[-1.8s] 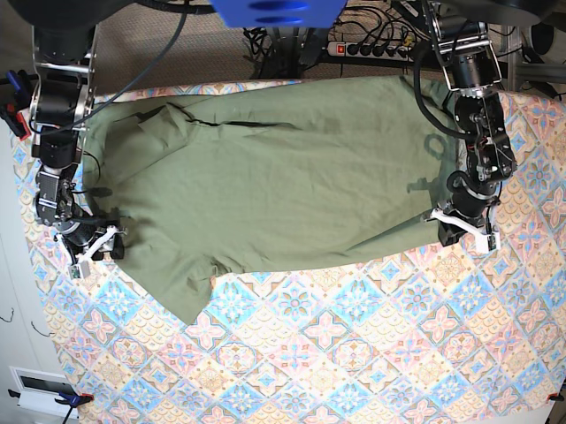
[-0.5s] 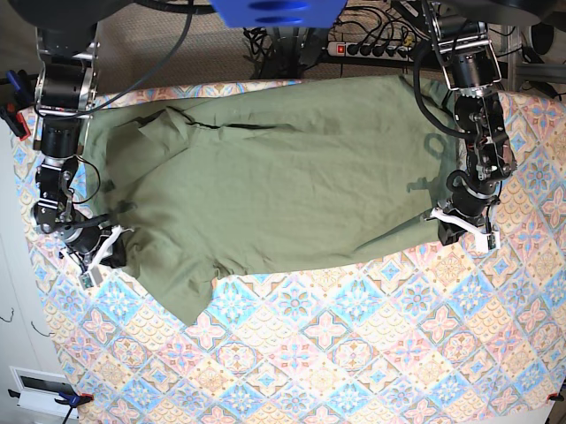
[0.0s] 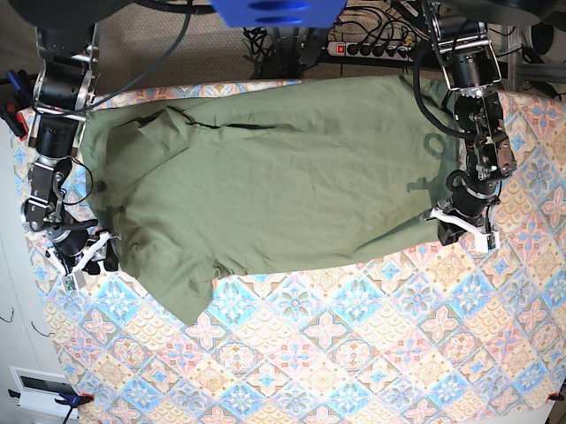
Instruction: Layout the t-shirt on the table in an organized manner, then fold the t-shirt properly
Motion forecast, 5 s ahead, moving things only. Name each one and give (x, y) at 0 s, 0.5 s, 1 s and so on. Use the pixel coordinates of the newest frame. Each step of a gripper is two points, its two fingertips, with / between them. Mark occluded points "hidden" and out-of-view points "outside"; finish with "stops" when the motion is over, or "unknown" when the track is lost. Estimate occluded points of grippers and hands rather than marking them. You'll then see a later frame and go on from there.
green t-shirt: (263, 184) (263, 184) (263, 184) (263, 184) (262, 185) (262, 188) (261, 179) (260, 169) (262, 165) (262, 160) (261, 153)
robot's left gripper: (439, 235)/(438, 236) (439, 235)/(438, 236) (439, 236)/(437, 236) (439, 236)/(438, 236) (439, 236)/(438, 236) (436, 233)/(435, 233) (440, 222)/(439, 222) (447, 206)/(445, 206) (476, 200)/(474, 201) (472, 182)/(471, 182) (469, 162)/(468, 162)
robot's right gripper: (117, 260)/(102, 263) (120, 259)/(99, 263) (147, 250)/(128, 254) (139, 251)/(129, 253) (134, 255)/(133, 255) (132, 248)/(131, 248) (110, 249)/(109, 249) (91, 244)/(90, 244) (90, 234)/(89, 234) (92, 222)/(91, 223) (95, 202)/(95, 202)

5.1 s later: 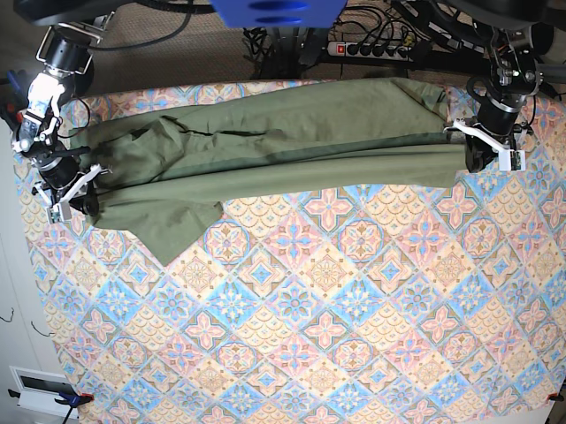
green t-shirt: (261, 152) (261, 151) (261, 151) (261, 151) (261, 151) (261, 151) (261, 151) (262, 152) (265, 150) (269, 147) (272, 145)
robot's left gripper: (469, 161)/(468, 161) (455, 145)/(454, 145) (452, 138)/(451, 138) (447, 141)/(445, 141) (440, 140)/(425, 140) (444, 158)/(424, 157) (439, 169)/(419, 169) stops
robot's right gripper: (95, 204)/(94, 204) (102, 184)/(99, 185) (84, 195)/(72, 198) (117, 209)/(105, 215) (131, 227)/(115, 235) (144, 238)/(123, 249) (154, 227)/(133, 236) (152, 233)/(146, 235) (141, 228)/(140, 228) (110, 186)/(110, 187) (108, 146)/(108, 147)

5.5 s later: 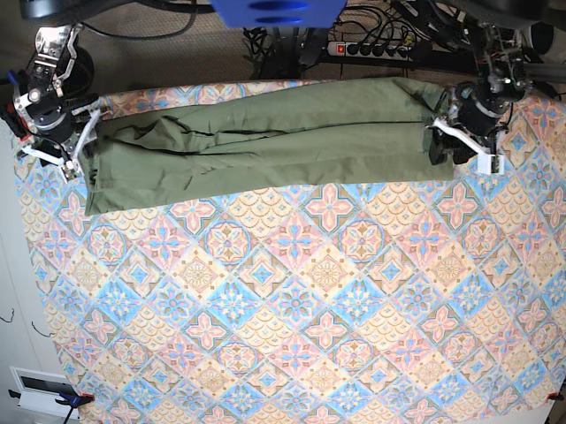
green t-shirt: (274, 143) (274, 143) (274, 143) (274, 143) (278, 142) (308, 153) (300, 158) (281, 158) stops
robot's left gripper: (449, 154)/(429, 153) (471, 141)/(442, 137) (446, 134)/(419, 132) (424, 132)/(404, 131) (405, 128)/(404, 128) (464, 165)/(462, 165) (429, 175)/(427, 175) (380, 171)/(378, 171) (370, 169)/(353, 169) (362, 186)/(344, 184) (391, 168)/(373, 163)
robot's right gripper: (88, 148)/(71, 156) (112, 168)/(94, 177) (111, 165)/(94, 174) (109, 171)/(92, 180) (109, 171)/(92, 179) (118, 169)/(101, 178) stops

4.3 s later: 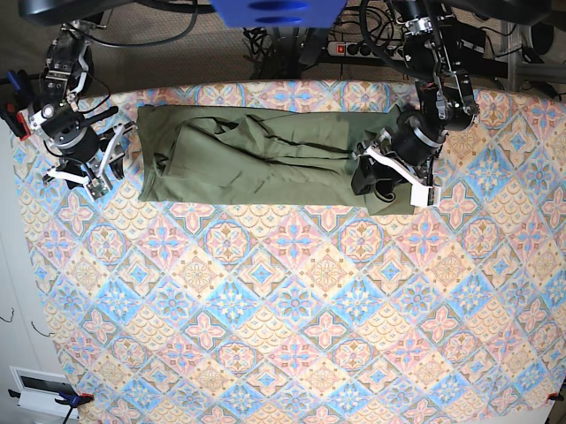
robot's left gripper: (370, 183)/(352, 182) (356, 178)/(338, 174) (410, 137)/(392, 131) (374, 117)/(357, 108) (321, 131)/(304, 122) (412, 120)/(394, 110) (451, 114)/(434, 101) (433, 106)/(417, 93) (448, 114)/(431, 101) (429, 120)/(413, 106) (414, 102)/(405, 94)

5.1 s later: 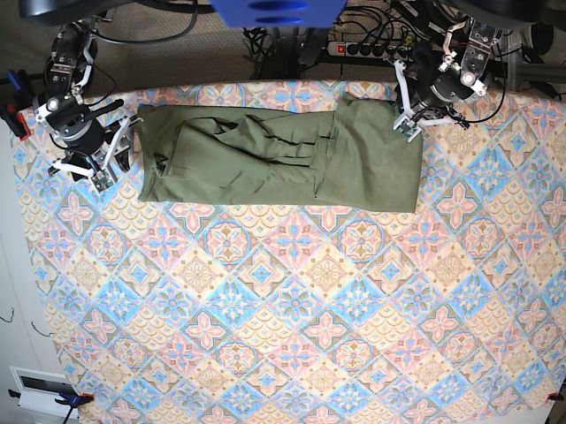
robot's left gripper: (414, 101)/(405, 94) (430, 128)/(419, 122) (411, 150)/(400, 145) (408, 148)/(397, 143) (401, 144)/(390, 140) stops
robot's right gripper: (122, 161)/(105, 170) (121, 160)/(104, 169) (138, 170)/(118, 181) (166, 152)/(141, 162) (171, 146)/(149, 154) (144, 162)/(118, 171) (161, 156)/(133, 166) (174, 154)/(145, 161) (175, 162)/(148, 167) (181, 151)/(155, 154) (181, 133)/(156, 137)

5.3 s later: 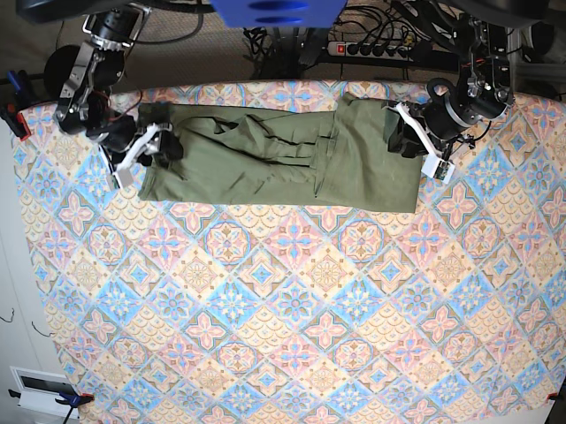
green t-shirt: (283, 155) (285, 155) (275, 163) (237, 185) (219, 196) (245, 197) (273, 194) (284, 192) (296, 189) (306, 187) (307, 186)
robot's left gripper: (401, 144)/(390, 139) (401, 144)/(391, 140) (400, 151)/(389, 146) (395, 158)/(384, 154) (395, 158)/(385, 155) (395, 157)/(384, 153) (396, 152)/(385, 149) (396, 152)/(386, 150) (396, 157)/(386, 154) stops
robot's right gripper: (185, 138)/(165, 142) (203, 144)/(190, 146) (191, 158)/(189, 158) (146, 192)/(143, 192) (111, 210)/(109, 210) (178, 220)/(175, 222) (246, 218)/(243, 220) (282, 201)/(279, 204) (343, 178)/(335, 189) (348, 179)/(336, 199) (311, 202)/(296, 220)

